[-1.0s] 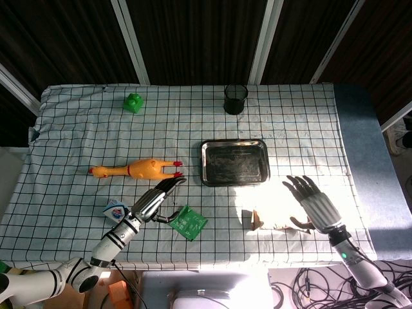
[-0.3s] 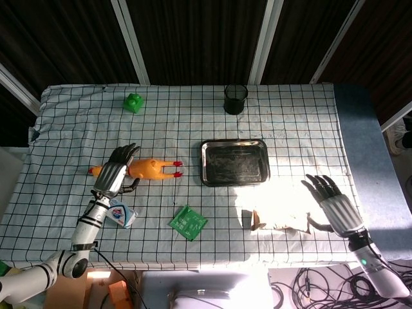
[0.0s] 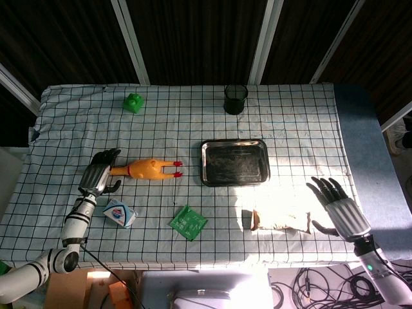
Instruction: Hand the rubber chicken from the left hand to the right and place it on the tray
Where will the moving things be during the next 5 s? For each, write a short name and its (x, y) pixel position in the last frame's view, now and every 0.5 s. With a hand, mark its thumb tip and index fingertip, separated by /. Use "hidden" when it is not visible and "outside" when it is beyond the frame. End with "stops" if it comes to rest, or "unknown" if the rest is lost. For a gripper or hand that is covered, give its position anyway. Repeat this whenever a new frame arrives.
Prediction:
orange rubber chicken: (140, 169) (141, 171) (147, 168) (161, 165) (191, 183) (195, 183) stops
left robot hand: (120, 181)/(120, 151) (122, 180)/(122, 161) (126, 174)/(128, 162) (137, 175)/(139, 165) (165, 190)/(167, 180) (170, 189)/(172, 179) stops
right robot hand: (312, 221)/(306, 183) (319, 222)/(314, 184) (322, 222)/(318, 184) (307, 217)/(302, 179) (269, 196)/(260, 155) (220, 194)/(207, 157) (200, 195)/(189, 164) (200, 194)/(193, 169) (208, 195)/(196, 161) (209, 197)/(196, 158) (206, 193)/(198, 166)

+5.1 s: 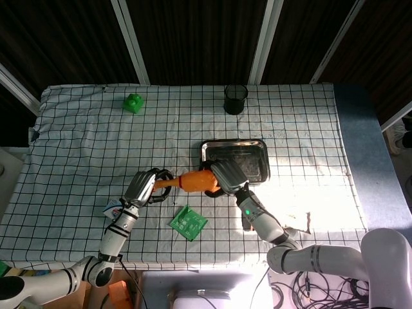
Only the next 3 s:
orange rubber chicken: (194, 182) (196, 183) (196, 182) (196, 184) (206, 173) (235, 154) (234, 156)
left robot hand: (169, 188)/(172, 178) (171, 189)/(173, 179) (172, 189)/(174, 180) (171, 188)/(173, 178) (160, 182)/(162, 151) (131, 176)/(127, 143) (125, 184)/(123, 151)
right robot hand: (205, 192)/(200, 169) (207, 193)/(203, 169) (207, 192)/(195, 156) (202, 194)/(194, 171) (209, 183)/(214, 160) (244, 164)/(241, 142) (247, 171)/(243, 140)

